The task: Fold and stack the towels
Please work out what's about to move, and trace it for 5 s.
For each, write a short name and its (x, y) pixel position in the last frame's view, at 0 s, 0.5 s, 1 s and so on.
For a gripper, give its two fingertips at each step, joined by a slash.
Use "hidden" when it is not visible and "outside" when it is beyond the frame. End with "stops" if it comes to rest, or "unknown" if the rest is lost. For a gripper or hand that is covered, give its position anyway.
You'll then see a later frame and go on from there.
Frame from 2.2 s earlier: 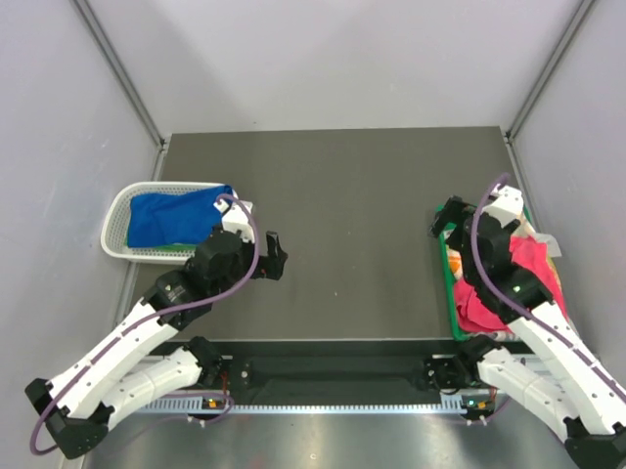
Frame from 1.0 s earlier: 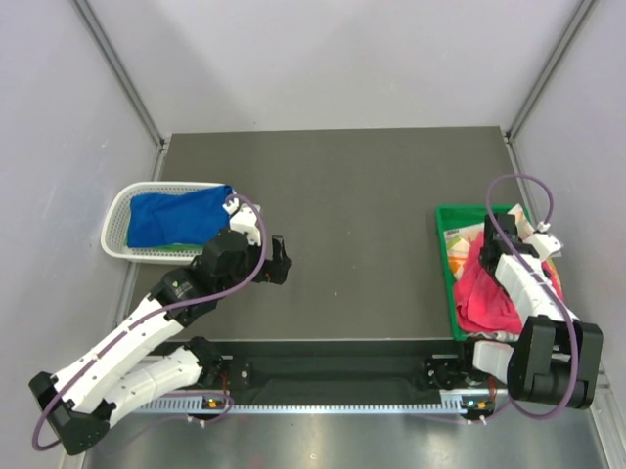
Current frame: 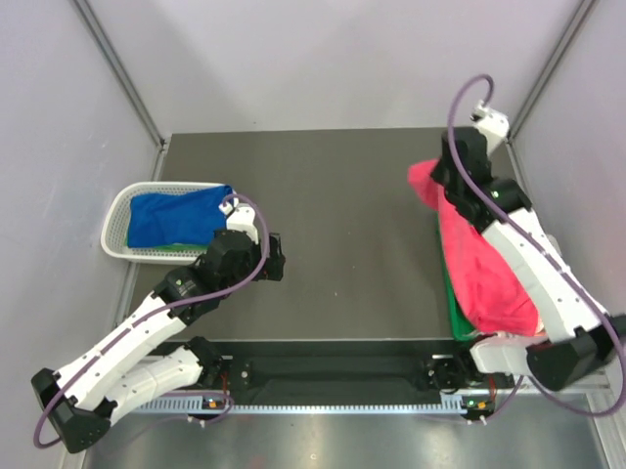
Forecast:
pink towel: (483, 257) (428, 239) (370, 235) (332, 256) (321, 296) (319, 311) (319, 311) (319, 311) (319, 311) (320, 311) (329, 286)
robot's left gripper: (248, 254)/(283, 258) (225, 239)/(263, 235) (210, 230)/(250, 222) (215, 221)/(254, 212) (281, 225)/(311, 223) (310, 230)/(331, 228) (323, 229)/(339, 227) (330, 227)/(340, 225) (328, 229)/(339, 227) (333, 231)/(334, 231) (308, 204)/(309, 204)
robot's right gripper: (444, 163)/(444, 163) (336, 128)/(336, 128) (319, 135)/(319, 135) (291, 329)/(291, 329) (302, 332)/(312, 324) (377, 266)/(387, 267) (367, 274)/(378, 277) (363, 275)/(373, 280) (370, 277)/(370, 277) (376, 276)/(376, 276) (390, 242)/(390, 242)

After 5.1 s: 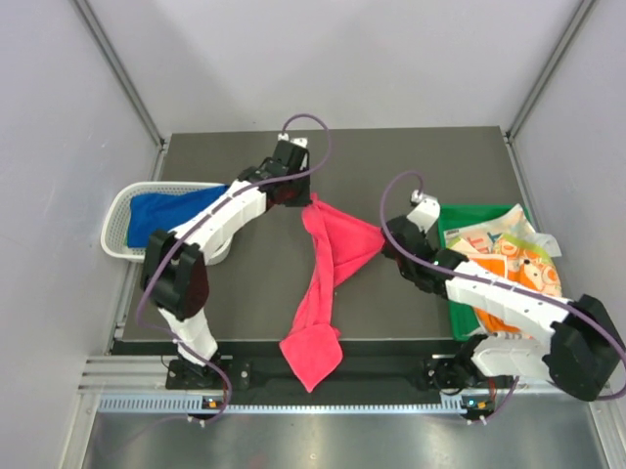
pink towel: (330, 283) (334, 240) (355, 224) (346, 220) (343, 219) (339, 203) (337, 203) (338, 220) (338, 228) (338, 236) (338, 238)
robot's left gripper: (306, 202)/(306, 202) (279, 178)/(279, 178) (272, 174)/(273, 174) (262, 165)/(263, 165) (253, 140)/(254, 140) (282, 102)/(282, 102) (281, 112)/(281, 112) (286, 164)/(286, 164) (293, 195)/(293, 195) (288, 219)/(288, 219) (286, 239)/(287, 239)
robot's right gripper: (390, 237)/(390, 237) (402, 191)/(402, 191) (430, 160)/(430, 160) (457, 155)/(457, 155) (458, 140)/(458, 140) (394, 95)/(394, 95) (384, 97)/(384, 97) (385, 162)/(385, 162) (388, 198)/(388, 198) (394, 219)/(394, 219) (393, 236)/(393, 236)

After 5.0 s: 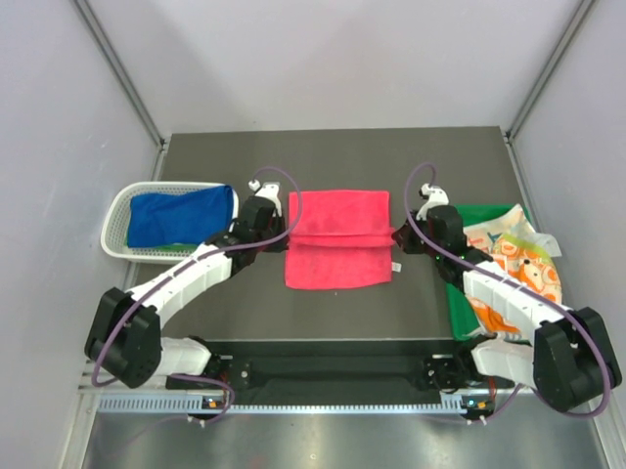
robot's left gripper: (287, 239)/(287, 239) (287, 257)/(287, 257) (288, 269)/(290, 269) (285, 266)/(292, 266) (288, 255)/(296, 254) (295, 276)/(300, 276) (294, 286)/(298, 287) (290, 288)/(294, 288) (288, 287)/(291, 287) (289, 213)/(297, 212) (284, 204)/(297, 202)
robot's right gripper: (393, 235)/(393, 235) (392, 252)/(392, 252) (392, 259)/(392, 259) (389, 261)/(398, 261) (390, 255)/(402, 256) (386, 256)/(398, 257) (391, 255)/(402, 256) (389, 261)/(400, 262) (394, 270)/(405, 272) (381, 219)/(393, 221) (377, 199)/(388, 201)

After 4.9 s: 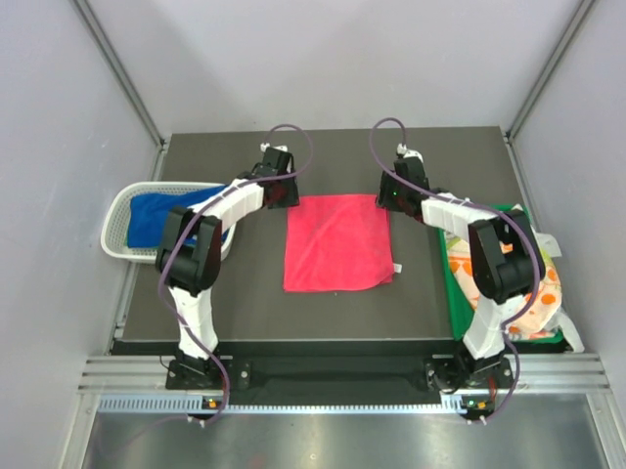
robot's left gripper: (283, 205)/(296, 203) (285, 205)/(294, 204) (289, 200)/(289, 200) (288, 197)/(290, 197) (289, 197)/(289, 197) (290, 195)/(290, 195) (291, 194)/(291, 194) (291, 194)/(291, 194) (291, 194)/(291, 194) (289, 193)/(298, 191) (286, 192)/(297, 190)
robot's right gripper: (378, 201)/(389, 203) (381, 199)/(386, 200) (391, 199)/(391, 199) (392, 204)/(397, 205) (391, 249)/(401, 251) (381, 264)/(396, 267) (381, 273)/(388, 275) (389, 282)/(389, 282) (389, 286)/(390, 286) (388, 251)/(402, 255) (379, 199)/(391, 201)

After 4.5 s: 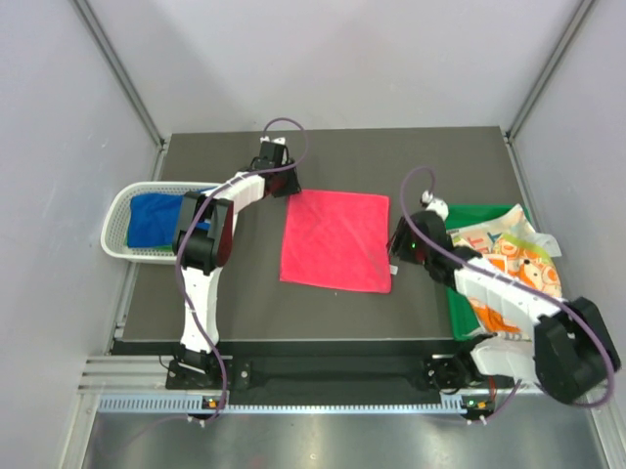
pink towel: (336, 240) (336, 240) (336, 239) (336, 239) (336, 238) (336, 237) (336, 237) (336, 229) (336, 219) (336, 224) (336, 233)
robot's left gripper: (289, 193)/(299, 191) (286, 193)/(297, 190) (286, 193)/(298, 191) (277, 191)/(290, 189) (280, 194)/(292, 192) (282, 193)/(292, 191) (286, 192)/(291, 191) (289, 187)/(289, 187) (291, 167)/(291, 167) (287, 184)/(287, 184) (285, 210)/(285, 210)
robot's right gripper: (390, 245)/(403, 249) (379, 199)/(390, 201) (380, 202)/(389, 202) (382, 199)/(389, 199) (380, 196)/(386, 196) (379, 192)/(388, 192) (380, 193)/(383, 193) (382, 188)/(382, 188) (385, 176)/(385, 176) (389, 184)/(389, 184) (385, 220)/(385, 220)

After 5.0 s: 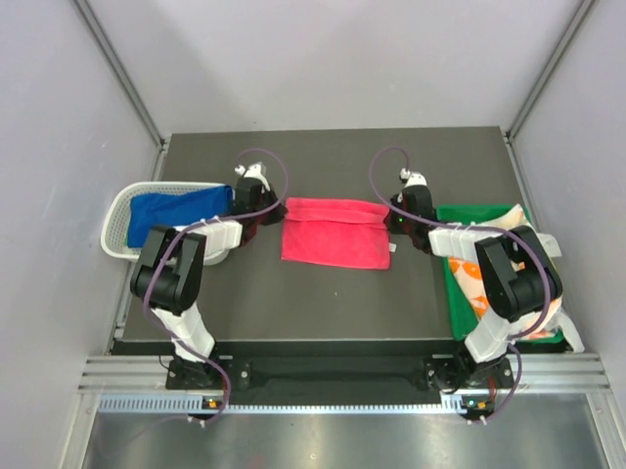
pink towel: (336, 234) (336, 235) (336, 237) (335, 239) (335, 240) (335, 241) (335, 241) (335, 241) (335, 242) (332, 245) (329, 246)
robot's left gripper: (285, 210)/(285, 210) (283, 218)/(283, 218) (282, 225)/(282, 225) (281, 232)/(281, 232) (280, 237)/(280, 237) (281, 245)/(281, 245) (276, 246)/(280, 245) (279, 237)/(287, 235) (291, 248)/(295, 247) (287, 250)/(287, 250) (281, 253)/(282, 252)
robot's right gripper: (385, 220)/(385, 220) (389, 226)/(389, 226) (389, 234)/(389, 234) (390, 238)/(390, 238) (390, 243)/(390, 243) (390, 251)/(390, 251) (387, 253)/(391, 253) (385, 252)/(394, 253) (382, 256)/(388, 257) (385, 268)/(388, 269) (380, 248)/(396, 250)

